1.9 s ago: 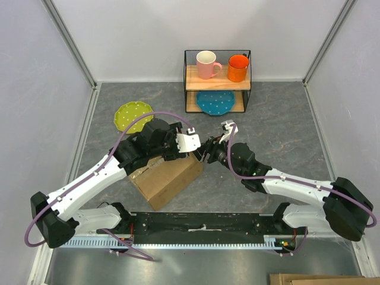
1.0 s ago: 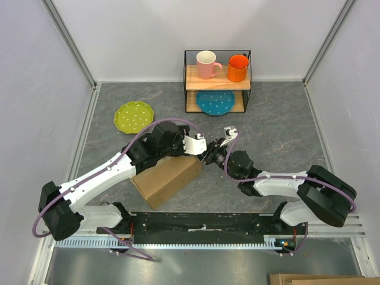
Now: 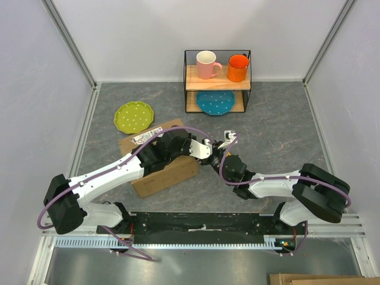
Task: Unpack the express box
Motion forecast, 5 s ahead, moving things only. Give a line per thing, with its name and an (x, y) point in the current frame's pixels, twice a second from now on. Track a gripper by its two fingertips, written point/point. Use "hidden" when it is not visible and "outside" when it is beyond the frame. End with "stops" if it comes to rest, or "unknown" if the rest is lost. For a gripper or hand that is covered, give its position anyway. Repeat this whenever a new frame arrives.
brown cardboard box: (159, 158) (157, 155) (155, 154) (159, 161) (155, 165) (151, 167) (148, 166) stops
yellow utility knife: (233, 162) (233, 162) hidden hidden hidden (233, 162) (232, 162) (232, 161) (224, 157) (205, 162) (192, 170)
robot's left gripper: (182, 134)/(182, 134) (181, 133)/(181, 133) (170, 119)/(170, 119) (175, 147)/(175, 147) (170, 157)/(170, 157) (169, 166)/(169, 166) (172, 166)/(172, 166) (173, 154)/(169, 168) (171, 138)/(169, 163) (180, 142)/(177, 169) (178, 148)/(175, 174)
robot's right gripper: (188, 146)/(192, 146) (189, 149)/(192, 149) (192, 186)/(192, 186) (216, 157)/(226, 157) (227, 167)/(242, 168) (226, 167)/(239, 168) (228, 164)/(240, 164) (230, 167)/(241, 167) (229, 163)/(231, 162) (205, 172)/(206, 171) (194, 174)/(196, 172)

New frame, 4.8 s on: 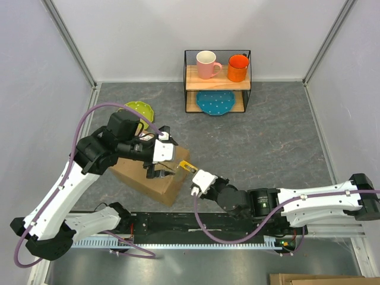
yellow utility knife: (193, 170) (189, 169) (186, 169) (181, 153) (179, 132) (180, 127) (181, 131) (183, 129) (182, 125) (183, 127) (183, 131)
robot's left gripper: (178, 146)/(175, 173) (179, 154)/(175, 177) (179, 168)/(179, 168) (174, 157)/(174, 158) (179, 130)/(179, 131) (175, 137)/(175, 138) (178, 136)/(178, 137) (181, 136)/(181, 137) (179, 135)/(179, 136) (176, 133)/(177, 143) (175, 142)/(175, 143)
robot's right gripper: (200, 174)/(201, 172) (190, 175)/(192, 173) (190, 171)/(191, 169) (231, 158)/(250, 140) (194, 154)/(212, 133) (182, 138)/(188, 113) (183, 144)/(182, 120) (175, 134)/(175, 121) (171, 129)/(170, 124) (169, 127)/(169, 125) (171, 132)/(171, 129)

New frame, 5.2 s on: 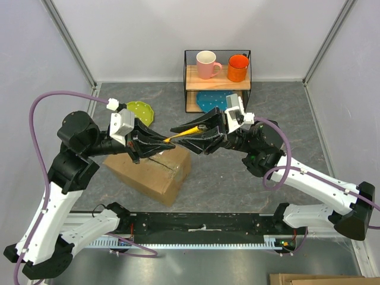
brown cardboard box: (147, 166) (147, 166) (147, 166) (147, 166) (147, 166) (147, 166) (147, 166) (148, 165) (151, 167) (153, 173) (154, 173)
yellow utility knife: (183, 133) (183, 131) (187, 130) (188, 128) (185, 127) (182, 126) (177, 127) (176, 126) (180, 126) (182, 132) (199, 139)
robot's left gripper: (175, 144)/(175, 144) (175, 144)/(175, 144) (173, 134)/(175, 154) (165, 147)/(166, 166) (166, 152)/(162, 169) (167, 156)/(163, 167) (167, 156)/(165, 162) (170, 152)/(170, 156) (174, 150)/(174, 152) (177, 154)/(177, 154) (172, 152)/(172, 152)
robot's right gripper: (171, 136)/(171, 128) (167, 138)/(167, 128) (166, 130)/(167, 127) (189, 128)/(191, 126) (199, 119)/(201, 119) (180, 120)/(182, 119) (168, 127)/(169, 127) (166, 127)/(168, 126) (170, 124)/(172, 123) (174, 127)/(176, 127) (194, 138)/(196, 138)

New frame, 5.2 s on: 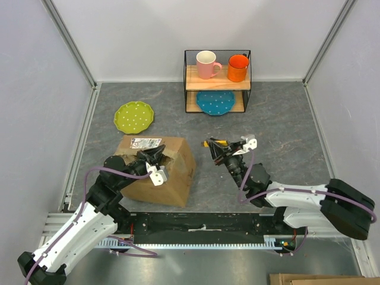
yellow utility knife: (215, 143) (204, 154) (193, 164) (187, 167) (184, 166) stops
robot's left gripper: (166, 146)/(166, 146) (168, 151)/(168, 151) (168, 153)/(168, 153) (168, 153)/(168, 153) stops
robot's right gripper: (207, 139)/(209, 138) (197, 144)/(199, 142) (180, 167)/(181, 164) (176, 167)/(177, 164) (174, 165)/(175, 162) (172, 165)/(173, 162) (172, 166)/(173, 162) (175, 164)/(176, 161) stops

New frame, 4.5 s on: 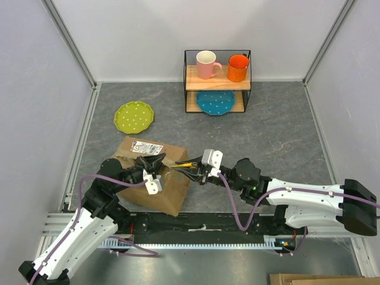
brown cardboard box: (150, 175) (149, 175) (149, 175) (149, 175) (148, 175) (148, 176) (149, 177) (143, 171) (136, 166) stops
yellow utility knife: (183, 166) (183, 166) (183, 166) (182, 165) (180, 165) (184, 166) (195, 167) (203, 157) (201, 151) (192, 151) (188, 148)
robot's left gripper: (166, 155)/(166, 155) (166, 155)/(166, 155) (166, 155)/(166, 155) (165, 155)/(165, 155) (165, 155)/(165, 155) (165, 156)/(165, 156) (165, 156)/(165, 156) (162, 154)/(162, 154) (154, 148)/(154, 148) stops
robot's right gripper: (174, 167)/(174, 164) (175, 167)/(176, 164) (173, 167)/(174, 164) (171, 166)/(172, 163) (169, 166)/(170, 163) (173, 166)/(174, 163) (188, 171)/(189, 168) (200, 151)/(201, 150) (191, 149)/(191, 149) (186, 148)/(187, 149) (184, 143)/(184, 144)

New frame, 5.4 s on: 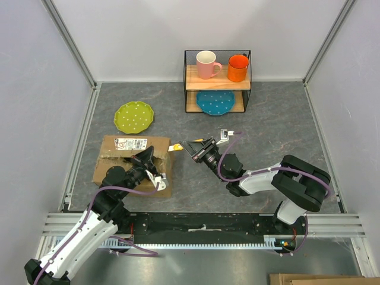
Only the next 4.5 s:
brown cardboard box: (133, 166) (133, 167) (133, 167) (133, 167) (133, 168) (135, 167) (140, 165) (141, 165) (143, 166) (147, 165)
yellow utility knife: (186, 145) (187, 147) (188, 148) (186, 147) (185, 147) (189, 148) (196, 148) (209, 149) (223, 150) (230, 155)
robot's left gripper: (154, 148)/(154, 148) (154, 148)/(154, 148) (154, 149)/(154, 149) (154, 149)/(154, 149) (154, 149)/(154, 149) (153, 144)/(153, 144) (151, 141)/(151, 141) (156, 146)/(156, 146) (162, 145)/(162, 145) (166, 142)/(166, 142)
robot's right gripper: (181, 141)/(181, 142) (181, 145)/(182, 145) (183, 145)/(184, 145) (180, 143)/(181, 144) (179, 143)/(180, 144) (173, 150)/(173, 151) (187, 146)/(188, 146) (219, 142)/(221, 142) (218, 141)/(229, 150) (222, 156)/(234, 166)

